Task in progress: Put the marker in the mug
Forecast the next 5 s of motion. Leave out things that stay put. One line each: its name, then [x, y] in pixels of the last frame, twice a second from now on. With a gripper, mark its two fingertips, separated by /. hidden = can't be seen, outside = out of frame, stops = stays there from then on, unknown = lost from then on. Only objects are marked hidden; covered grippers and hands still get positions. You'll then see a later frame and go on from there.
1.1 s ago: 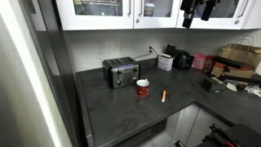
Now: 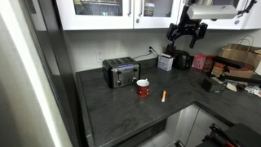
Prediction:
orange and white marker: [164, 96] [164, 96] [164, 96] [164, 96] [164, 96] [164, 96] [163, 94] [161, 84] [155, 77] [147, 76] [142, 80]
gripper: [189, 47]/[171, 48] [180, 72]/[164, 70] [175, 87]/[161, 84] [172, 93]/[159, 90] [168, 99]/[156, 94] [167, 101]/[159, 98] [164, 98]/[161, 97] [161, 88]/[159, 87] [154, 78]/[152, 76] [147, 76]/[145, 74] [141, 80]/[140, 78]

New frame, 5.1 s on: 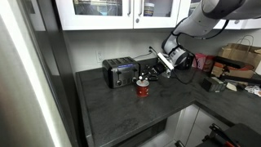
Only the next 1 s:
gripper: [141, 81]/[140, 79] [142, 80]/[139, 75] [149, 76]/[141, 67]

